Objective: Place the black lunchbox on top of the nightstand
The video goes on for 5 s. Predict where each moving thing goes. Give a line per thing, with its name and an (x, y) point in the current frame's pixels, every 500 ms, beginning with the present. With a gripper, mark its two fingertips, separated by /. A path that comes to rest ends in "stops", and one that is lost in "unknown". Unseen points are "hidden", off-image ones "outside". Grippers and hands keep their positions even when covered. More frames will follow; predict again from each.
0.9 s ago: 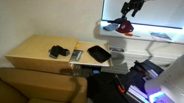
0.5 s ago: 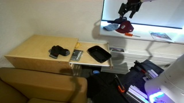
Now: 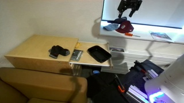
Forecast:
black lunchbox: (99, 54) (99, 54) (99, 54) (99, 54) (99, 54) (99, 54) (99, 56) (97, 54) (91, 49) (83, 43) (75, 38)
gripper: (129, 16)/(120, 17) (123, 40)/(114, 42) (116, 51)/(107, 54) (114, 52)/(105, 54) (116, 56)/(107, 56) (115, 57)/(108, 58) (112, 58)/(109, 58) (109, 55)/(108, 55) (102, 39)/(101, 39) (92, 23)/(91, 22) (91, 28)/(90, 28)

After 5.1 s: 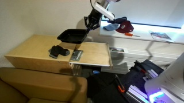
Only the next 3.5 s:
black lunchbox: (72, 36) (70, 36) (67, 36) (65, 36) (66, 38) (66, 40) stops
gripper: (88, 33)/(87, 32) (78, 32)/(77, 32) (76, 34)/(76, 34) (75, 39)/(75, 39) (76, 44)/(76, 44) (77, 43)/(77, 43) (77, 43)/(72, 39) (95, 37)/(86, 35)

